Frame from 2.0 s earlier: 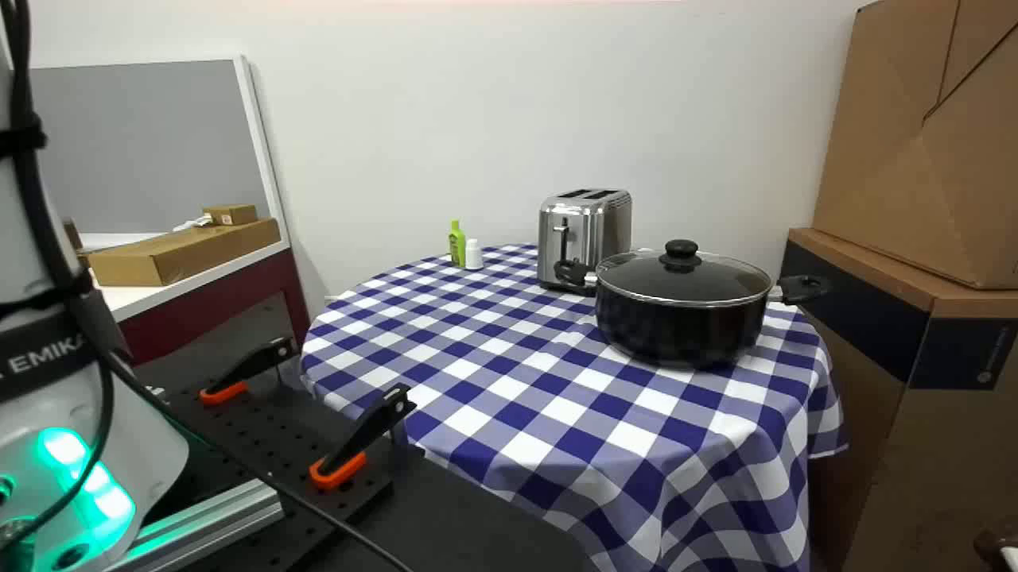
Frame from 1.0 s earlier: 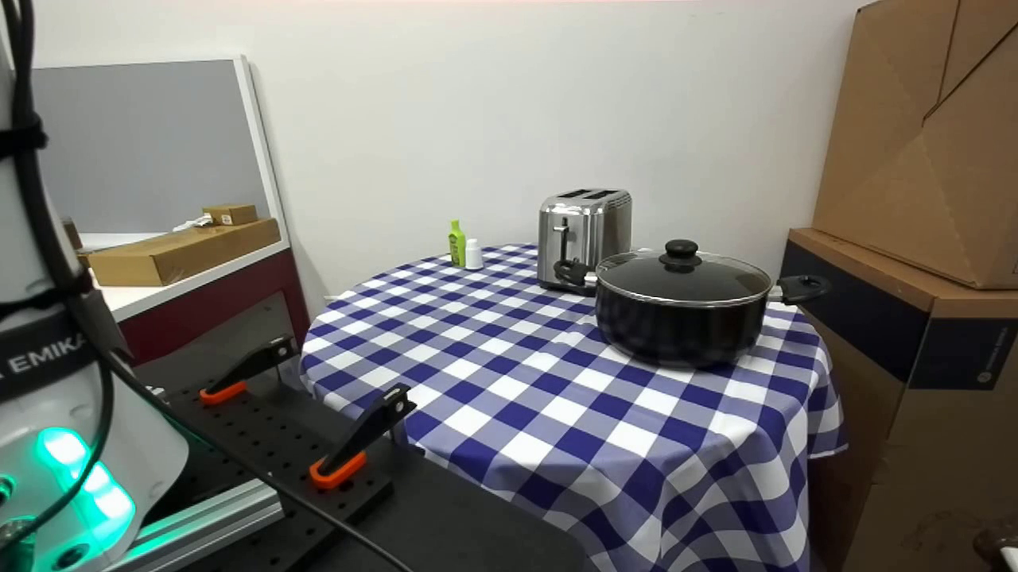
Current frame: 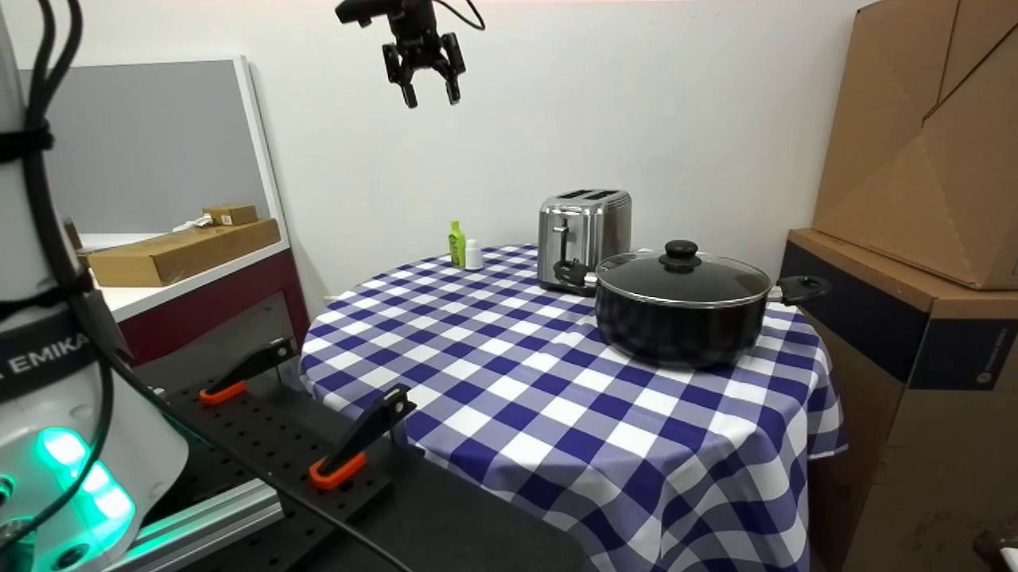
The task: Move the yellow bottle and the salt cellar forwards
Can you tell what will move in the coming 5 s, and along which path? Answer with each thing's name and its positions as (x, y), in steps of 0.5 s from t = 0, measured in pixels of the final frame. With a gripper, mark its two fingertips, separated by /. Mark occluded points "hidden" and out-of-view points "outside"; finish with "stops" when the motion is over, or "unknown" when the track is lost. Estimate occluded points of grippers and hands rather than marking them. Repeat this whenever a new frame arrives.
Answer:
yellow-green bottle: (456, 245) (456, 245) (456, 245) (456, 245) (456, 245) (456, 245) (456, 245) (439, 231) (418, 215) (398, 218) (377, 244)
gripper: (455, 103)/(416, 107) (464, 158)/(430, 163) (471, 197)/(440, 200) (471, 208)/(443, 209) (474, 215)/(447, 216) (470, 221)/(449, 221) (462, 225)/(455, 225) (449, 214)/(443, 213) (434, 184)/(428, 182) (404, 197)/(397, 197) (387, 219)/(378, 219)

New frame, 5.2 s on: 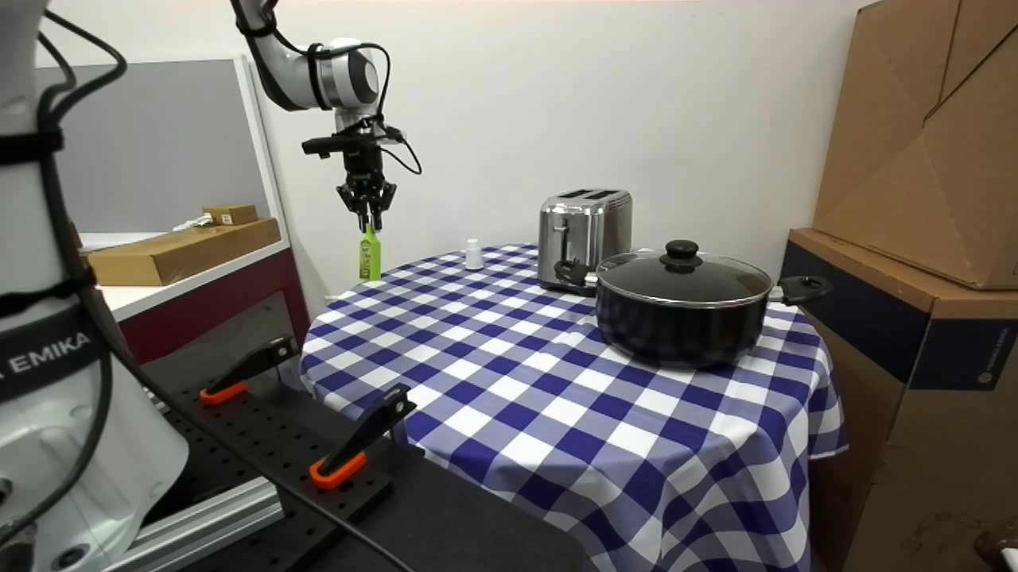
yellow-green bottle: (369, 254) (365, 273) stops
gripper: (378, 231)/(370, 231) (372, 250)/(363, 251) (370, 249)/(361, 250) (365, 251)/(355, 252) (368, 254)/(358, 255) (376, 255)/(357, 257) (386, 250)/(346, 254) (425, 228)/(389, 231) (476, 206)/(443, 210) (482, 225)/(452, 226) (488, 241)/(459, 243)

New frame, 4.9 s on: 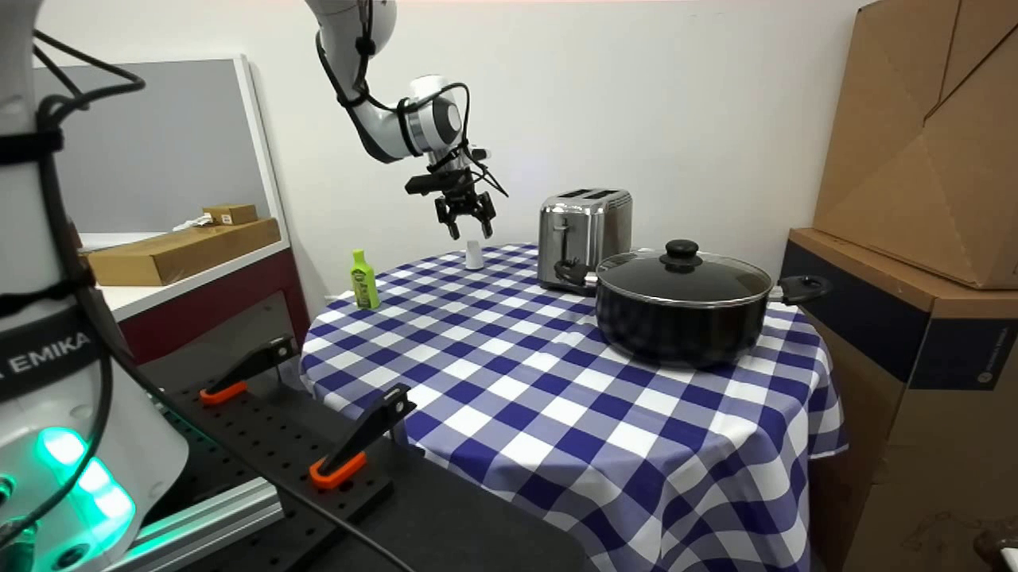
white salt cellar: (472, 254) (472, 254) (472, 254) (471, 254) (448, 244) (420, 231) (397, 220) (405, 228) (412, 237) (409, 252) (406, 267)
gripper: (488, 237)/(458, 238) (486, 246)/(458, 248) (484, 249)/(464, 250) (480, 251)/(467, 251) (467, 239)/(454, 239) (439, 218)/(426, 218) (407, 219)/(393, 218) (421, 222)/(406, 223) (422, 234)/(406, 235) (412, 243)/(396, 244) (419, 258)/(403, 259)

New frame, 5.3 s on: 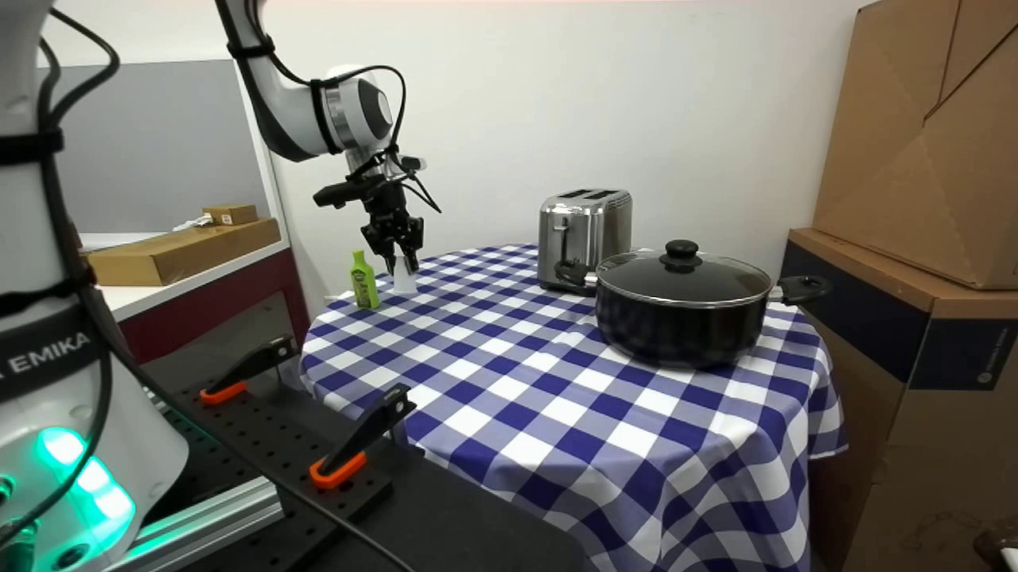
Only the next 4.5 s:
gripper: (414, 272)/(398, 274) (412, 286)/(395, 288) (417, 287)/(400, 289) (425, 279)/(391, 284) (419, 262)/(385, 266) (416, 245)/(381, 246) (378, 209)/(343, 206) (366, 152)/(330, 156) (399, 108)/(365, 112) (400, 77)/(369, 78)

